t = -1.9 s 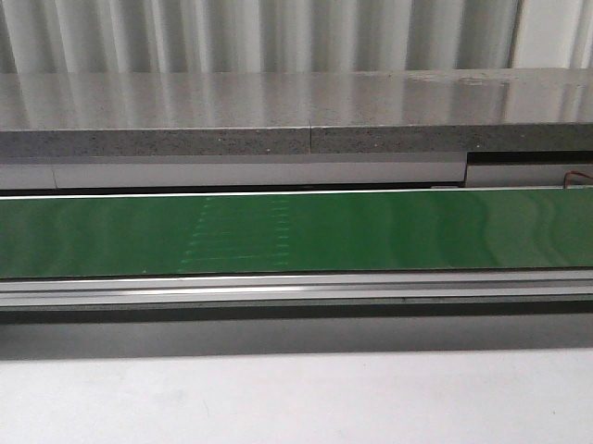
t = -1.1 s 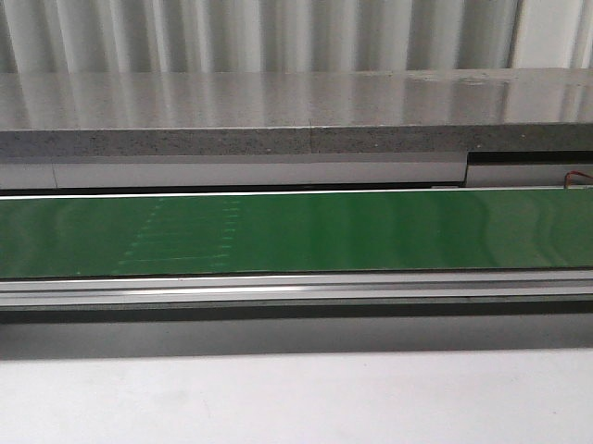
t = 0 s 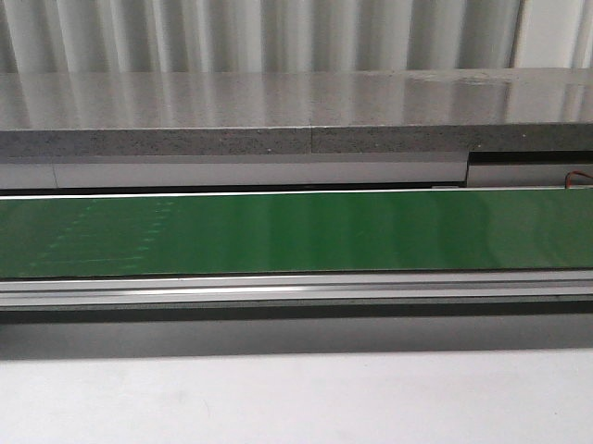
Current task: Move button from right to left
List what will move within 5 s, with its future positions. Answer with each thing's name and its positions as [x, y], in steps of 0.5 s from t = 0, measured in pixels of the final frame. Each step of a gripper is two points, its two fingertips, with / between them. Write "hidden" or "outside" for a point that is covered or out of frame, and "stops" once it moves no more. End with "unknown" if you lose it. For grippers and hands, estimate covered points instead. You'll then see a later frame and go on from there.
yellow push button with blue base: hidden hidden hidden hidden hidden hidden hidden hidden [591, 179] [581, 191] [560, 200]

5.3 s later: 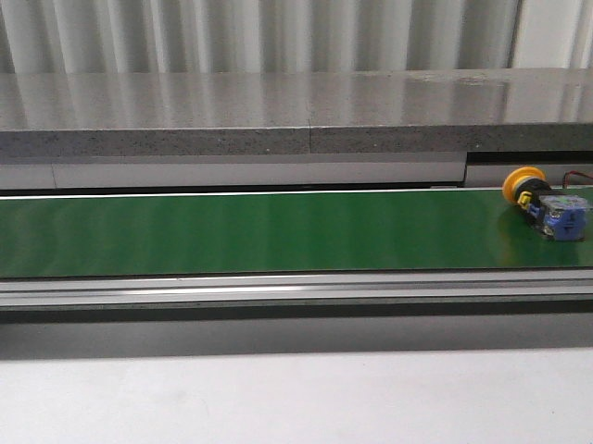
yellow push button with blue base: [547, 205] [511, 206] [475, 207] [442, 207] [407, 208] [373, 208] [339, 209] [304, 209] [269, 210] [239, 187] [209, 159]
robot's left gripper: outside outside outside outside outside outside outside [121, 158]/[207, 145] [233, 187]/[311, 184] [214, 251]/[283, 260] [208, 202]/[244, 208]

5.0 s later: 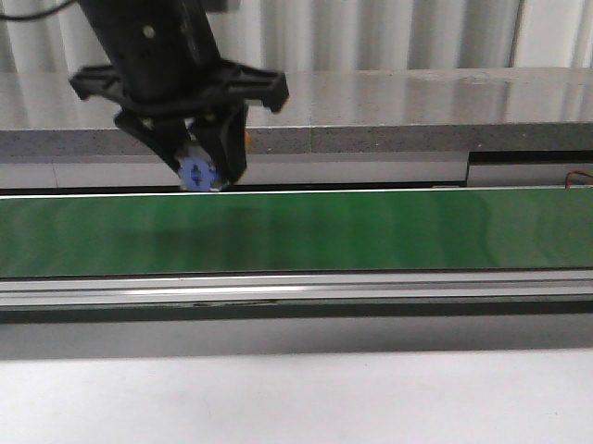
robot's left gripper: [208, 202]/[244, 208] outside outside outside outside outside outside outside outside stops

